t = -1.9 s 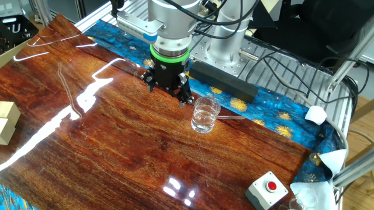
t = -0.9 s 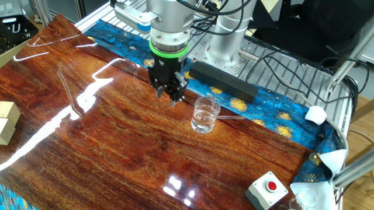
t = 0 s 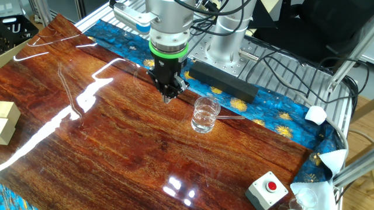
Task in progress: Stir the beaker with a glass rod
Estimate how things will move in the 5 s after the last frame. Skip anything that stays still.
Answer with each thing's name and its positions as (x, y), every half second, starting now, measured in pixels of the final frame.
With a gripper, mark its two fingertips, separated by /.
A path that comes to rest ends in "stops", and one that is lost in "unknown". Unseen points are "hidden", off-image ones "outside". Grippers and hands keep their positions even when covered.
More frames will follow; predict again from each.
gripper: (167, 101)/(167, 101) (175, 99)/(175, 99) (187, 95)/(187, 95) (194, 92)/(194, 92) (202, 89)/(202, 89) (206, 90)/(206, 90) (214, 88)/(214, 88) stops

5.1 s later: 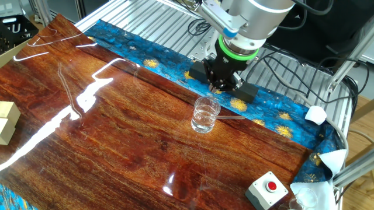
gripper: (215, 90)/(215, 90) (224, 93)/(224, 93) (235, 99)/(235, 99) (242, 103)/(242, 103) (246, 109)/(246, 109) (246, 113)/(246, 113) (246, 118)/(244, 113) (247, 125)/(241, 112) (244, 127)/(238, 113) (241, 128)/(235, 115) (238, 128)/(233, 116)

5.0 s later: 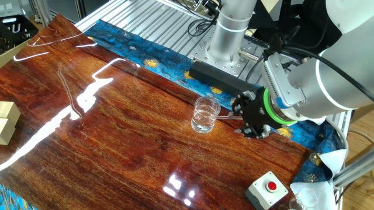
glass rod: (220, 117) (220, 118) (220, 115) (219, 112) (215, 107) (211, 101) (212, 97) (212, 94) (212, 92) stops
gripper: (237, 127)/(232, 116) (235, 121)/(232, 115) (233, 113)/(231, 110) (226, 105)/(224, 102) (223, 97)/(222, 95) (219, 89)/(217, 87) (217, 82)/(216, 80) (217, 79)/(215, 77) stops

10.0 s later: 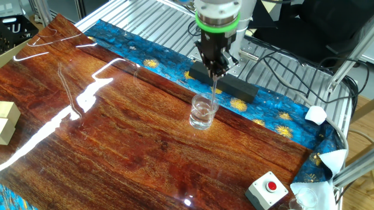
glass rod: (213, 94) (212, 93) (210, 91) (209, 90) (211, 88) (211, 90) (211, 92) (212, 92) (210, 100) (206, 111) (206, 113)

